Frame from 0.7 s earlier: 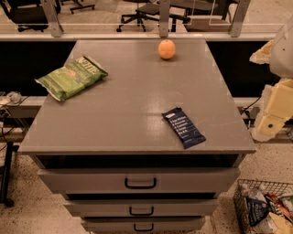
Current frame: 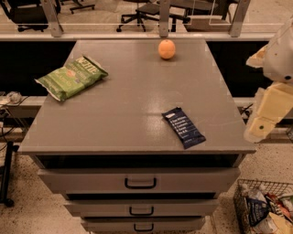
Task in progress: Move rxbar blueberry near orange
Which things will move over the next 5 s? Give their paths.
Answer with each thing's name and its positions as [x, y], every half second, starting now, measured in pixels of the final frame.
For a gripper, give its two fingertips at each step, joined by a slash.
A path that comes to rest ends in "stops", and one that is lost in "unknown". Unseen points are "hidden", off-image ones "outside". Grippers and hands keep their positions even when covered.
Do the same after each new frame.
dark blue RXBAR blueberry bar: [184, 128] [184, 128] [184, 128] [184, 127] [184, 125] [184, 123] [184, 122] [187, 112] [191, 98] [195, 84] [198, 69]
robot gripper with beige fingers: [251, 139]/[249, 133] [223, 141]/[221, 133] [200, 143]/[202, 130] [186, 143]/[191, 127] [183, 138]/[190, 125] [180, 134]/[189, 122] [179, 132]/[189, 120] [184, 122]/[192, 110] [191, 110]/[197, 97] [197, 96]/[202, 82] [199, 80]/[203, 68]

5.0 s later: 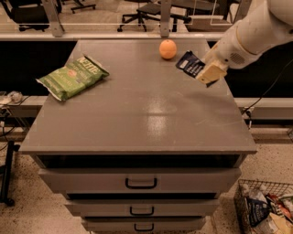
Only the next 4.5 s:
dark blue RXBAR blueberry bar: [198, 69] [199, 61] [198, 57] [197, 57] [196, 56] [192, 58] [187, 65] stops
robot gripper with beige fingers: [199, 80]/[203, 68] [199, 70]/[203, 60] [198, 66]/[202, 56] [197, 65]/[201, 56] [196, 64]/[200, 55] [192, 65]/[197, 55] [189, 70]/[193, 55] [201, 66]/[203, 55] [213, 62]/[213, 55] [221, 59]/[220, 54]

